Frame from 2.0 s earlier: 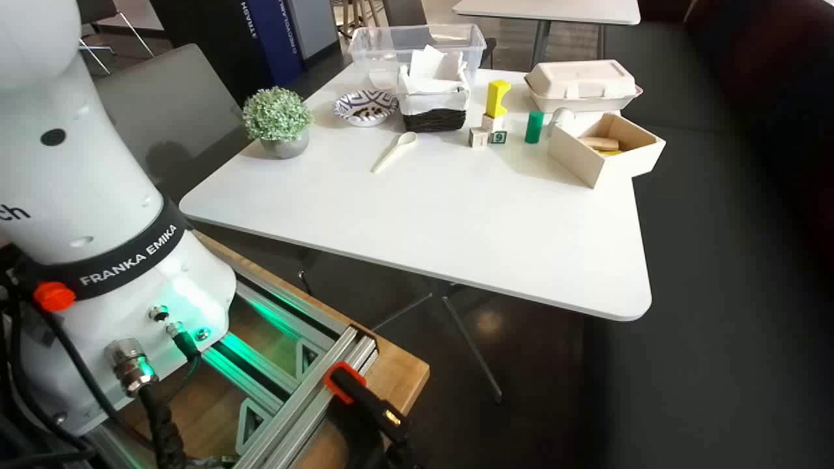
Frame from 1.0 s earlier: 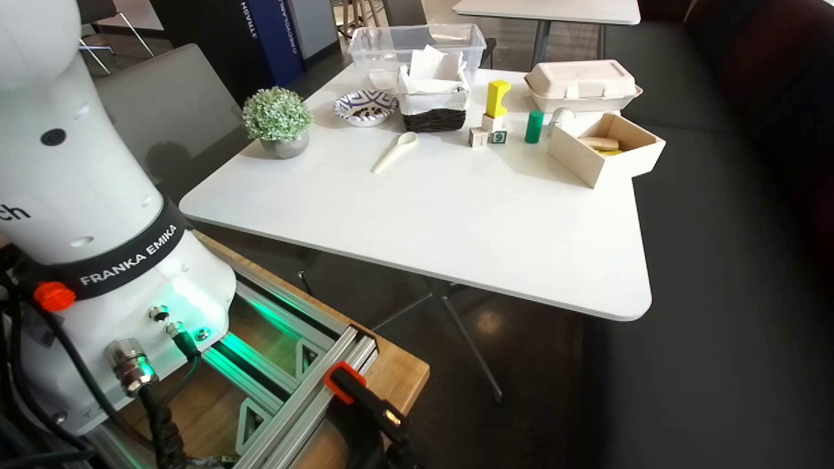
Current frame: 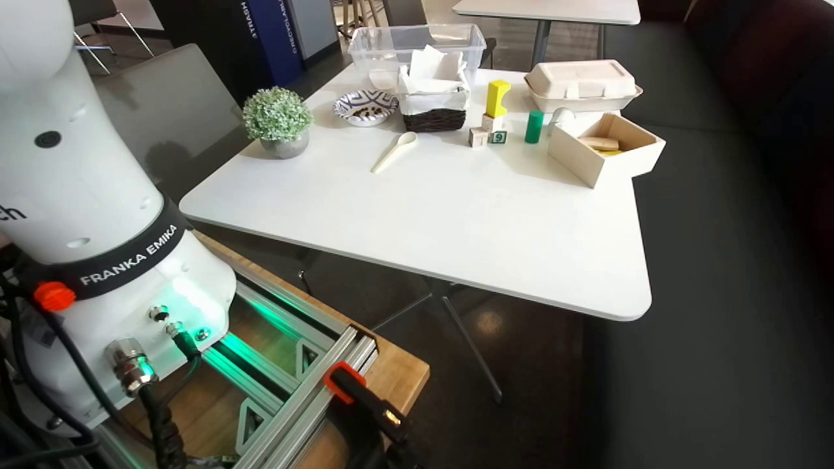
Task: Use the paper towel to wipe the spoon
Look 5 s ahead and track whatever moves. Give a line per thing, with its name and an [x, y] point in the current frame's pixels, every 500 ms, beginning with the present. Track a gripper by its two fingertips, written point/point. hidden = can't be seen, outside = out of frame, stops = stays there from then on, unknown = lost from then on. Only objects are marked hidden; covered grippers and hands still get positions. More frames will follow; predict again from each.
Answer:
white paper towel: [429, 81] [429, 81] [429, 81] [429, 81] [429, 81] [429, 80] [428, 76] [410, 60] [387, 57] [378, 81] [369, 107]
gripper: outside outside [392, 38]/[378, 26] [420, 61]/[410, 51] [429, 75]/[418, 66] [424, 89]/[419, 85] [421, 84]/[421, 84] [405, 35]/[405, 35] [376, 41]/[376, 41] [372, 52]/[372, 52] [368, 81]/[368, 81]

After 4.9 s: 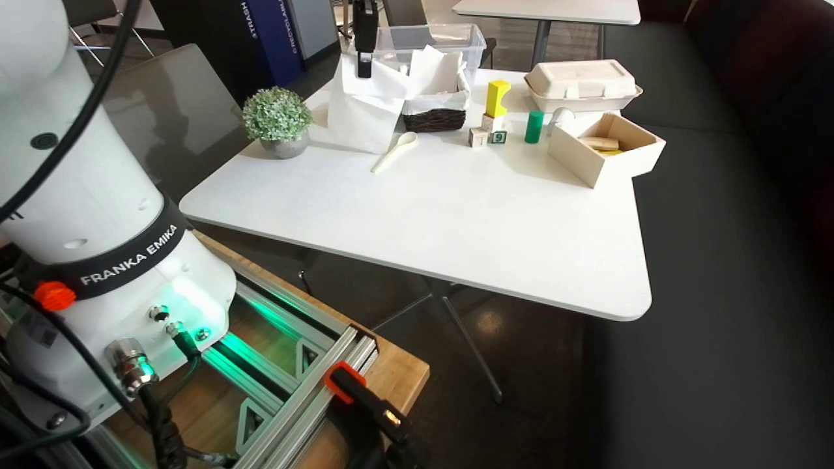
white paper towel: [366, 104] [386, 123] [406, 131] [399, 132] [397, 133] [401, 142] [400, 146] [403, 145] [406, 145] [400, 147] [392, 152]
gripper: [367, 78]/[367, 78] [388, 93]/[388, 93] [407, 103]/[407, 103] [393, 110]/[393, 110] [397, 110]/[397, 110] [398, 128]/[398, 128] [401, 140]/[401, 140] [408, 133]/[408, 133] [407, 139]/[407, 138] [405, 142]/[405, 142] [397, 149]/[397, 149]

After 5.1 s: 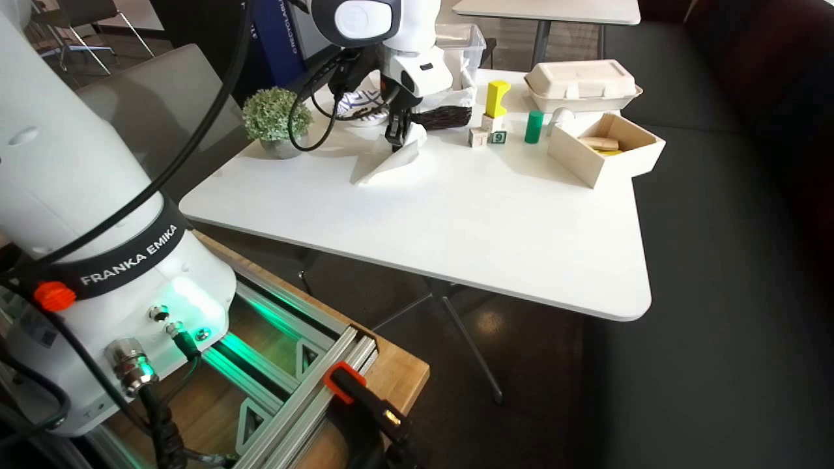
white paper towel: [390, 154] [395, 157] [399, 160] [404, 163] [406, 166] [404, 162] [418, 163] [426, 151] [445, 136] [463, 120] [490, 109]
gripper: [398, 152]/[398, 151] [397, 149]/[397, 149] [404, 131]/[405, 131] [409, 139]/[409, 138] [403, 154]/[403, 154] [403, 154]/[403, 154] [414, 144]/[415, 144] [430, 120]/[430, 119] [459, 98]/[460, 98] [477, 68]/[477, 67] [488, 69]/[488, 69]

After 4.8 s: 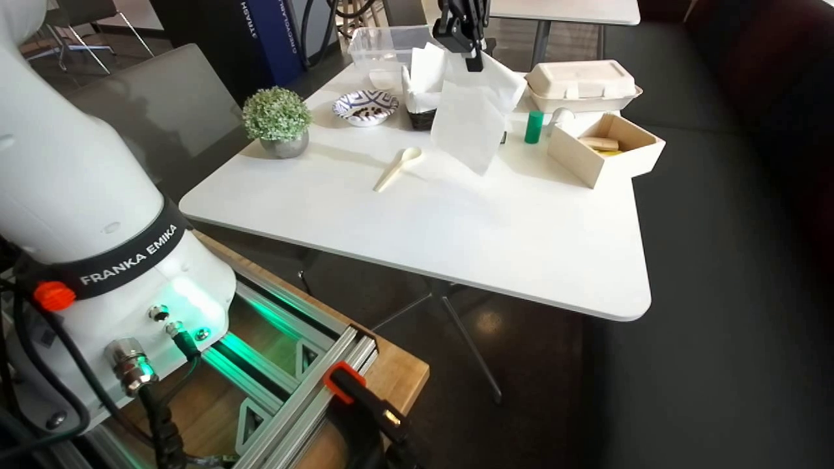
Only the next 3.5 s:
white paper towel: [474, 111] [509, 111] [521, 139] [518, 204] [523, 221] [514, 202] [514, 190] [515, 192]
gripper: [476, 70]/[477, 69] [519, 62]/[519, 61] [521, 99]/[522, 98] [514, 197]/[515, 196] [520, 238]/[520, 238] [513, 206]/[513, 206] [512, 184]/[510, 171] [504, 166]/[496, 134]

